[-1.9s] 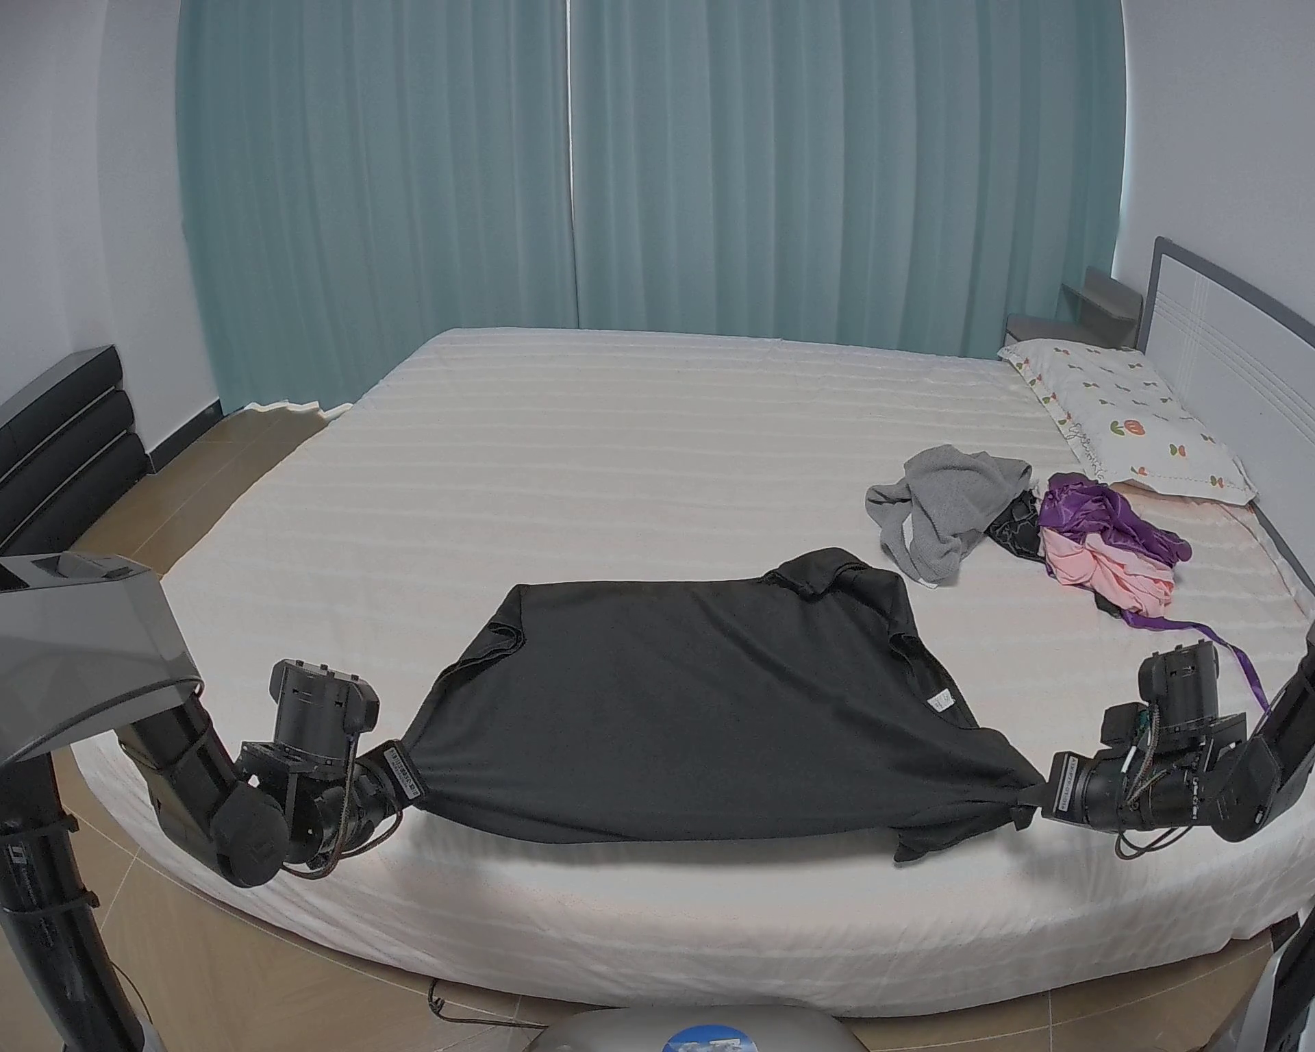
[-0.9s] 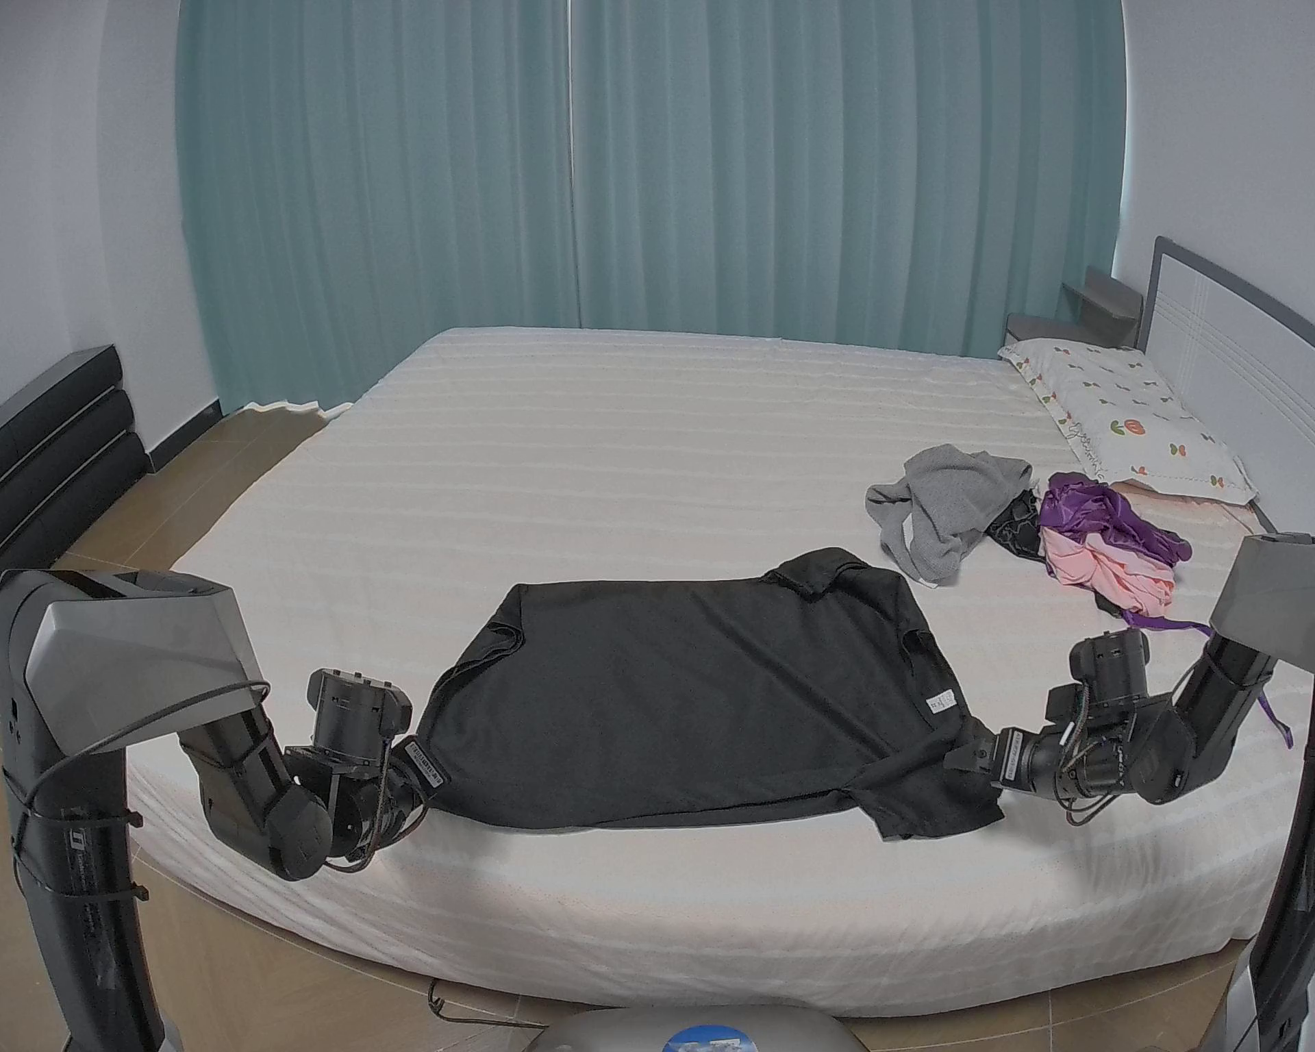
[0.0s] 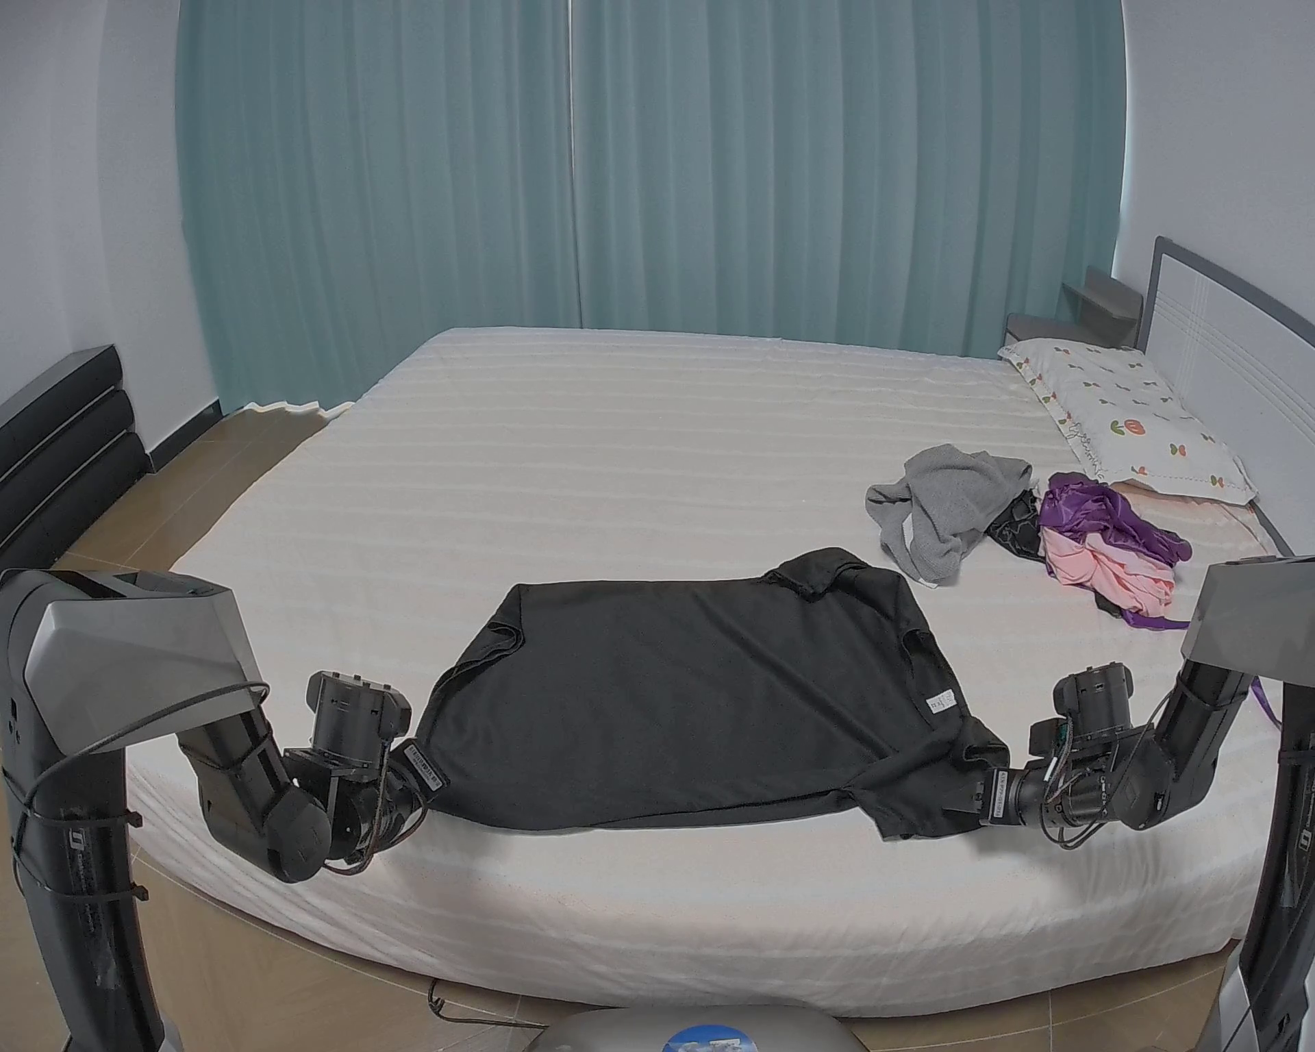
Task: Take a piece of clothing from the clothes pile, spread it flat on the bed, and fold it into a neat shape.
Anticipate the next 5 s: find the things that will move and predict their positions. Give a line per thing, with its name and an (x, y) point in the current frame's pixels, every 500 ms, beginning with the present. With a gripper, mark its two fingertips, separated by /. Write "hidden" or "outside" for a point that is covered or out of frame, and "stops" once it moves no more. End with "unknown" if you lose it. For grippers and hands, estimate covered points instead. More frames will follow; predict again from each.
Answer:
black T-shirt: (711, 707) (716, 726) (721, 744) (723, 753) (723, 754) (723, 755) (723, 756) (721, 756) (734, 758) (747, 768) (753, 803)
robot's left gripper: (413, 784)/(418, 781) (411, 787)/(415, 784) (393, 809)/(398, 807) (390, 829)/(395, 827) (394, 835)/(399, 833) (394, 838)/(399, 837) (361, 839)/(435, 816) (345, 788)/(423, 742) (381, 800)/(440, 735) (385, 802)/(436, 731) (384, 812)/(436, 742)
robot's right gripper: (948, 802)/(1002, 807) (1002, 838)/(1006, 838) (1017, 928)/(1021, 928) (970, 923)/(1043, 914) (963, 865)/(1015, 864) (1004, 903)/(1008, 903) (971, 883)/(1042, 887) (958, 768)/(1017, 802) (928, 754)/(969, 815) stops

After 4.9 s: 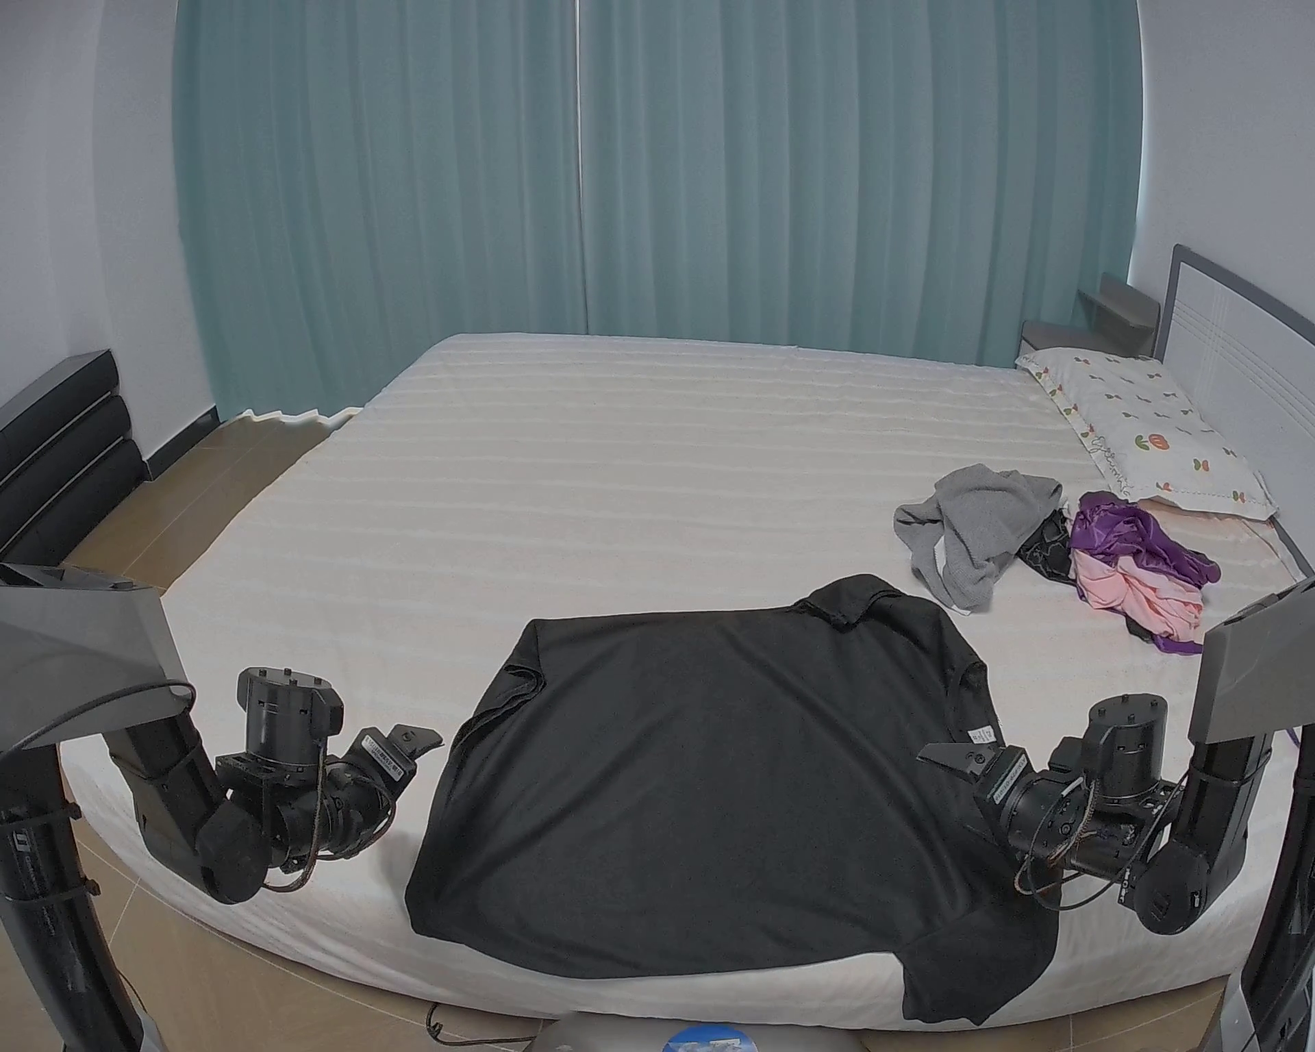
robot's left gripper: (384, 812)/(436, 742) (388, 793)/(439, 722) (428, 693)/(479, 626) (477, 641)/(533, 585) (493, 670)/(552, 617) (494, 684)/(556, 633) (498, 689)/(554, 647) (497, 659)/(501, 656) (466, 600)/(469, 597) (446, 584)/(449, 581) (435, 558)/(438, 555)
robot's right gripper: (926, 754)/(964, 818) (921, 760)/(961, 823) (919, 765)/(959, 827) (913, 769)/(954, 829) (909, 780)/(951, 838) (907, 782)/(950, 840) (907, 782)/(950, 840) (908, 782)/(950, 839) (910, 780)/(953, 838) (930, 723)/(983, 775) (917, 627)/(979, 677)

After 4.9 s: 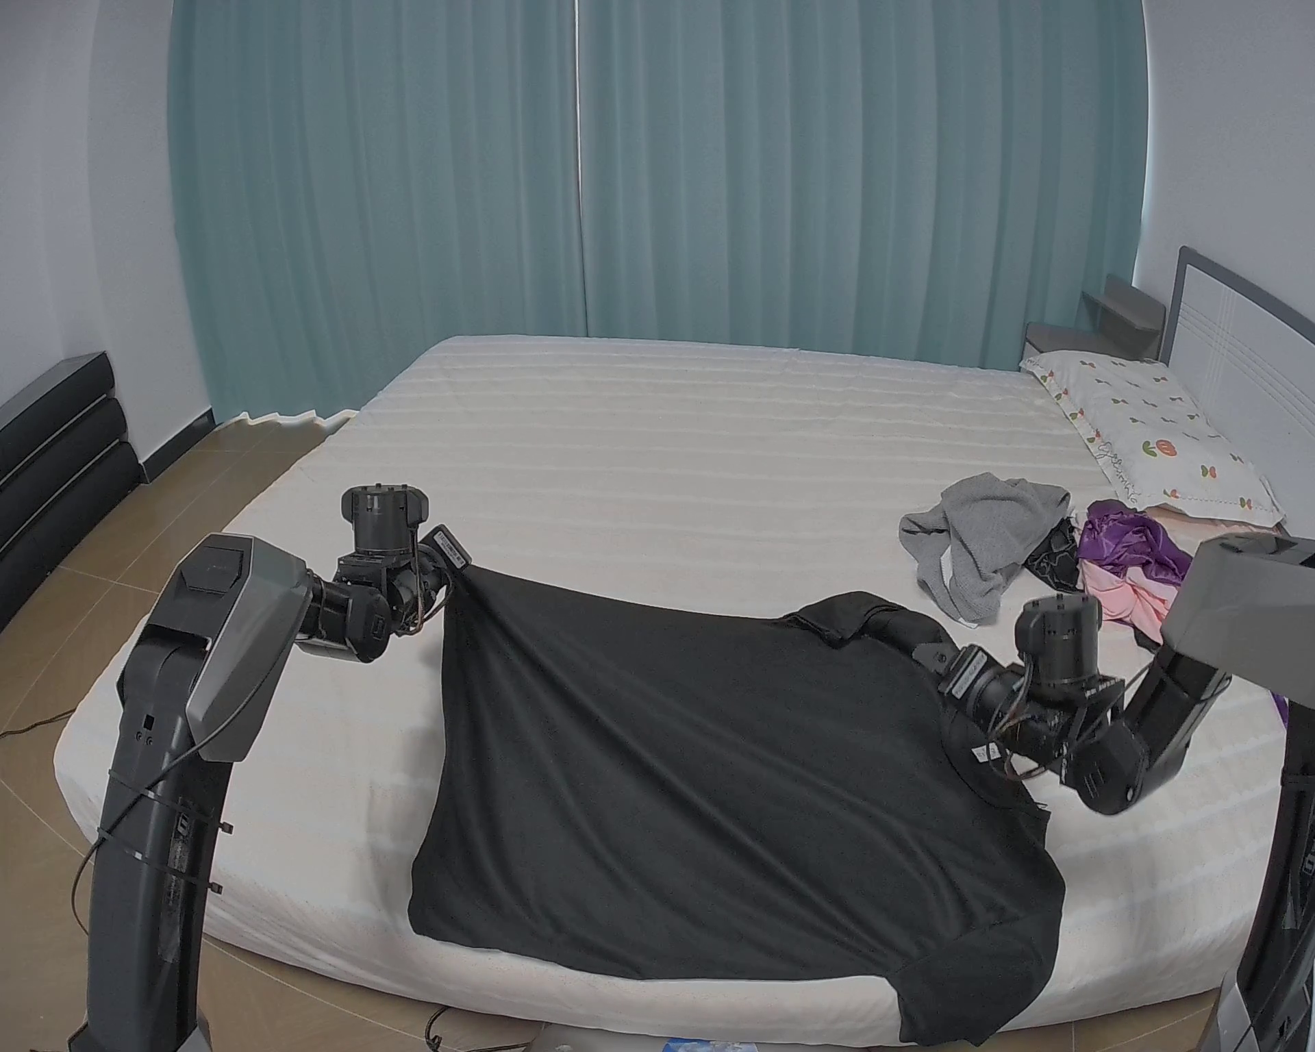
black T-shirt: (738, 799) (719, 793) (719, 795) (724, 783) (729, 768) (732, 755) (734, 768) (736, 779) (736, 779) (736, 779) (736, 763)
robot's left gripper: (437, 562)/(440, 559) (422, 551)/(425, 548) (418, 565)/(421, 562) (421, 568)/(424, 566) (431, 568)/(434, 566) (440, 559)/(443, 556) (452, 585)/(461, 577) (426, 604)/(482, 558) (391, 651)/(450, 600) (382, 768)/(447, 708) (409, 839)/(470, 773)
robot's right gripper: (921, 650)/(982, 701) (914, 607)/(976, 642) (882, 602)/(939, 629) (928, 608)/(931, 610) (955, 573)/(959, 575) (972, 552)/(975, 554) (957, 580)/(973, 591) (948, 569)/(1000, 608) (958, 622)/(1012, 669) (964, 722)/(1025, 769) (962, 779)/(1020, 820)

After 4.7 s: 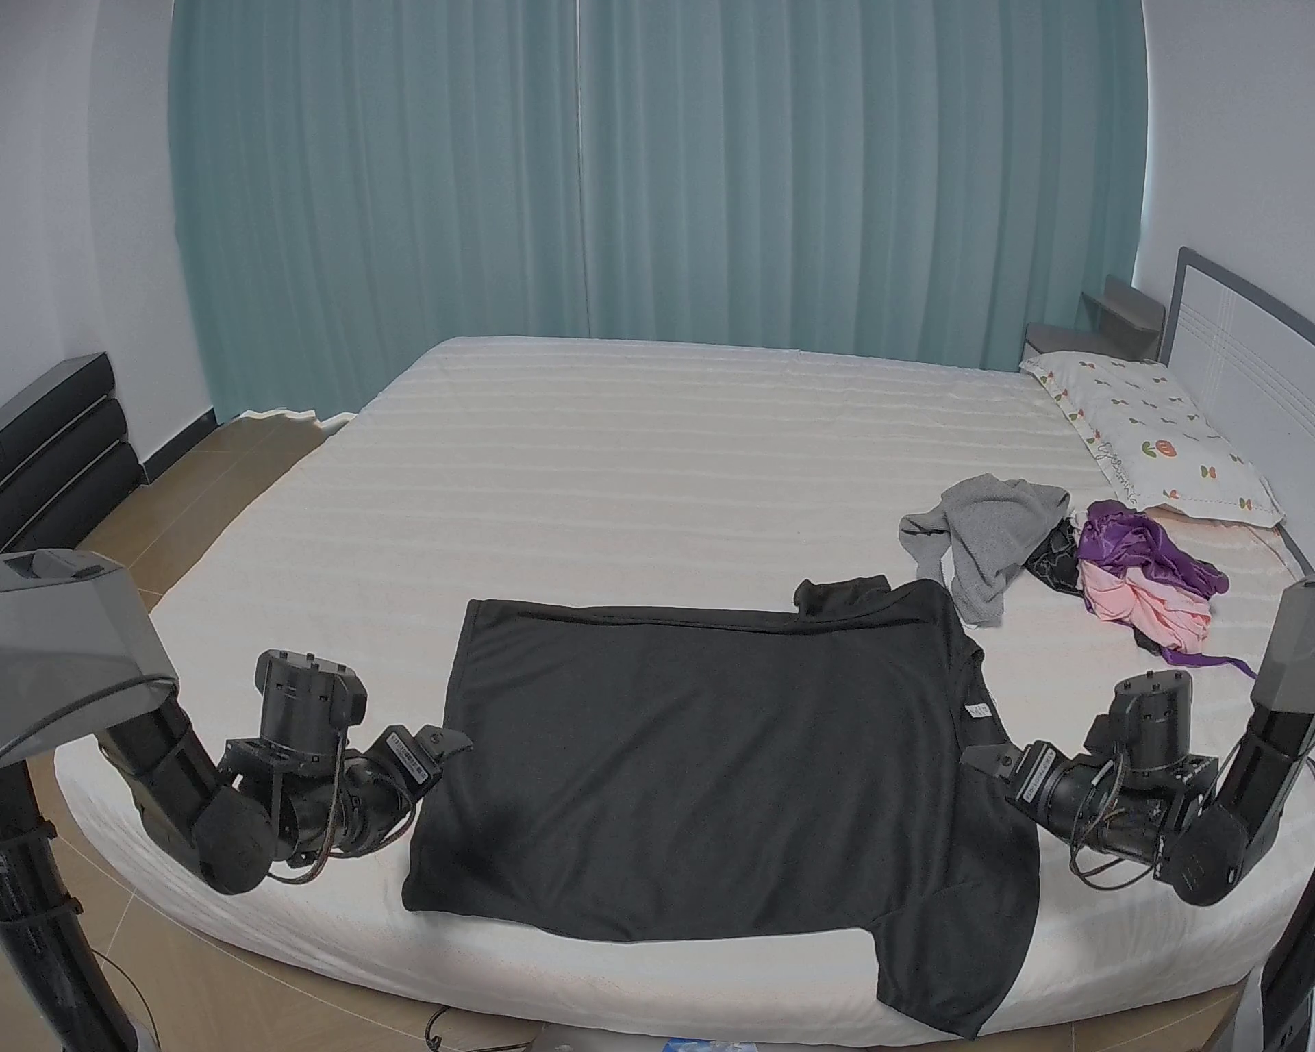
black T-shirt: (736, 779) (736, 752) (727, 743) (712, 746) (703, 748) stops
robot's left gripper: (398, 809)/(461, 744) (412, 849)/(473, 783) (421, 851)/(479, 781) (408, 861)/(471, 798) (369, 888)/(436, 832) (362, 873)/(396, 844) (353, 841)/(357, 838) (353, 854)/(384, 831) (359, 850)/(420, 840) (361, 843)/(425, 842) (370, 850)/(374, 849)
robot's right gripper: (968, 756)/(1028, 800) (961, 798)/(1020, 837) (957, 821)/(1017, 858) (953, 824)/(1013, 860) (949, 826)/(1011, 861) stops

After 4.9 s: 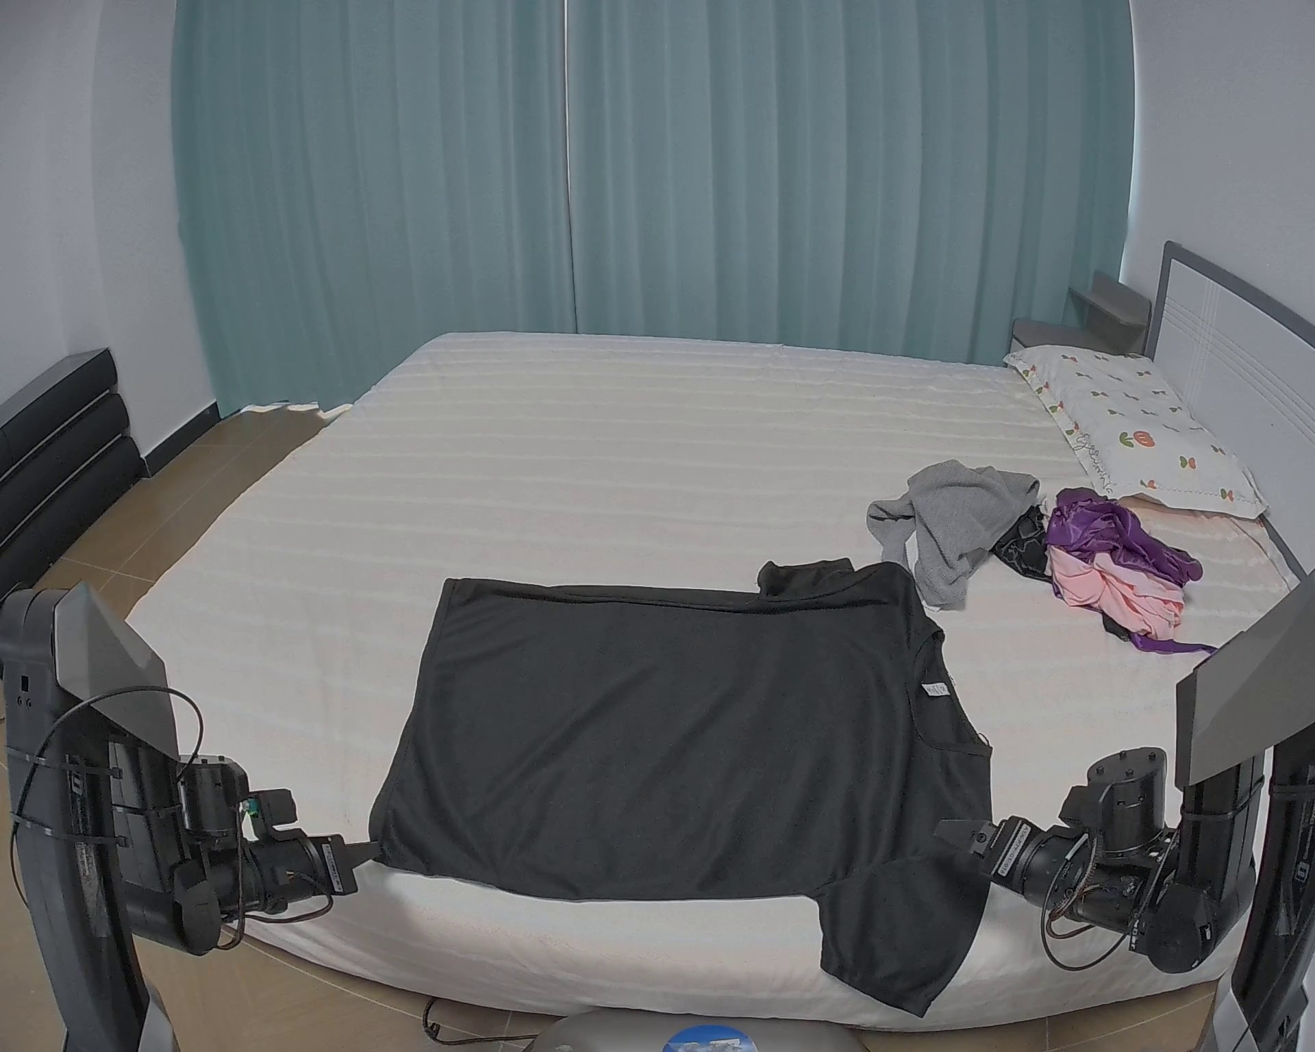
robot's left gripper: (374, 849)/(378, 848) (355, 869)/(359, 870) (349, 868)/(353, 868) (350, 876)/(354, 876) (351, 887)/(355, 887) stops
robot's right gripper: (943, 828)/(1004, 864) (942, 830)/(1004, 866) (947, 842)/(1010, 875) (938, 843)/(1000, 879) (975, 848)/(981, 852) (996, 797)/(1000, 799) (962, 776)/(983, 787) (946, 792)/(1009, 823) (923, 860)/(990, 881) (914, 846)/(977, 867) (970, 869)/(974, 870)

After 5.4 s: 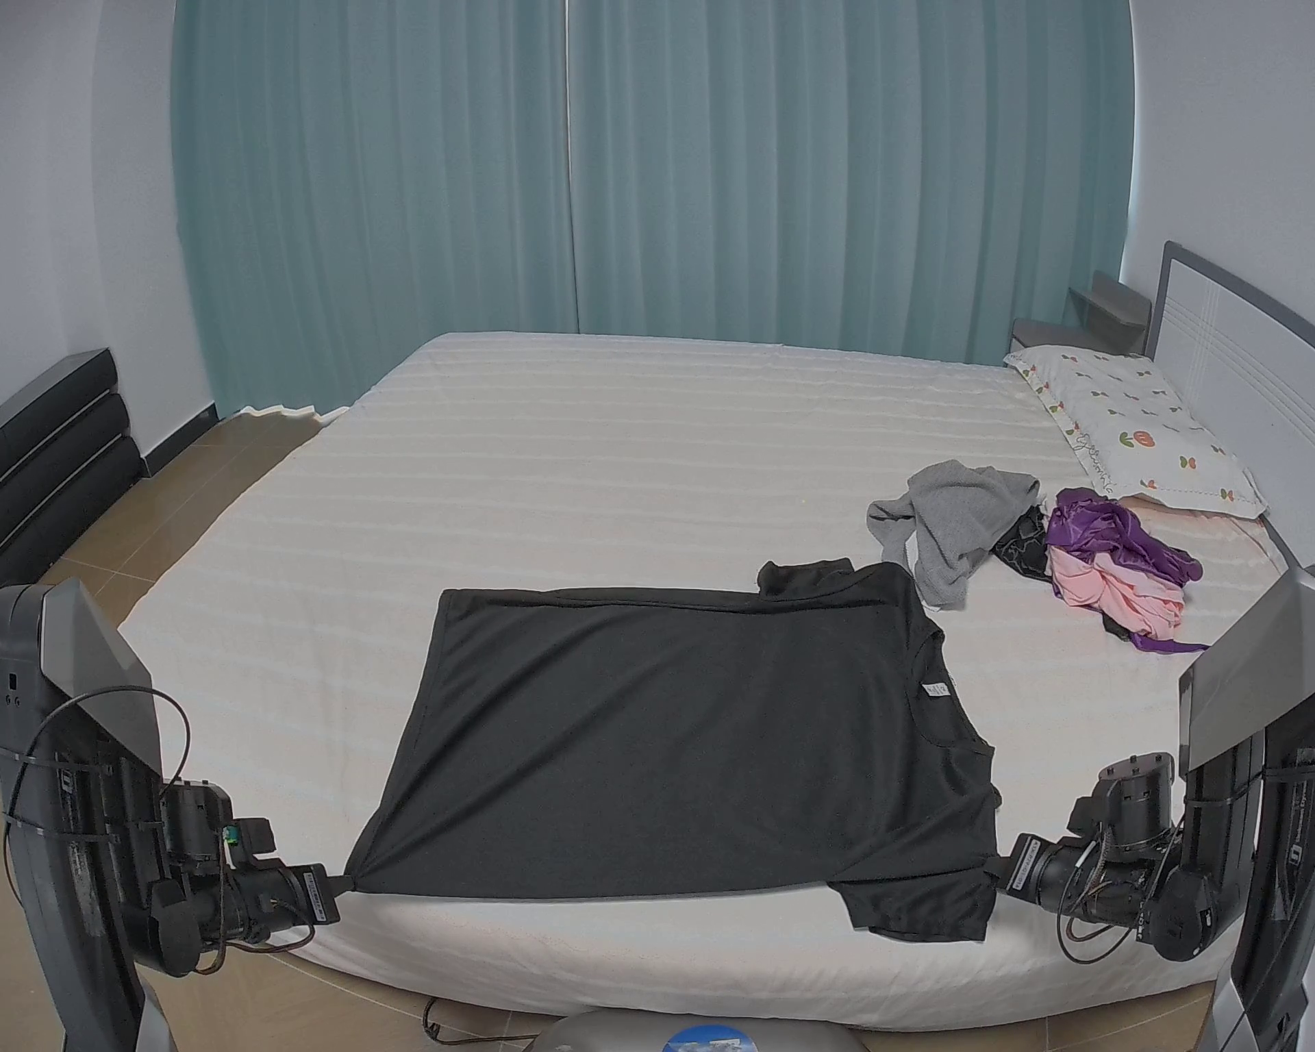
black T-shirt: (692, 746) (697, 756) (699, 774) (699, 797) (699, 818) (701, 828) (697, 834) (693, 807) (689, 786) stops
robot's left gripper: (345, 884)/(349, 884) (339, 877)/(343, 877) (333, 907)/(337, 907) (315, 930)/(320, 931) (302, 949)/(307, 950) (292, 957)/(297, 959) (281, 963)/(286, 965) (280, 903)/(285, 904) (300, 842)/(305, 841) (300, 847)/(305, 846) (297, 852)/(302, 852)
robot's right gripper: (991, 865)/(995, 866) (1015, 925)/(1019, 926) (1021, 940)/(1026, 941) (1030, 965)/(1035, 964) (1039, 981)/(1043, 980) (1052, 986)/(1057, 985) (1060, 980)/(1065, 979) (1059, 911)/(1064, 911) (1046, 842)/(1051, 842) (1056, 836)/(1060, 837) (1051, 823)/(1055, 824)

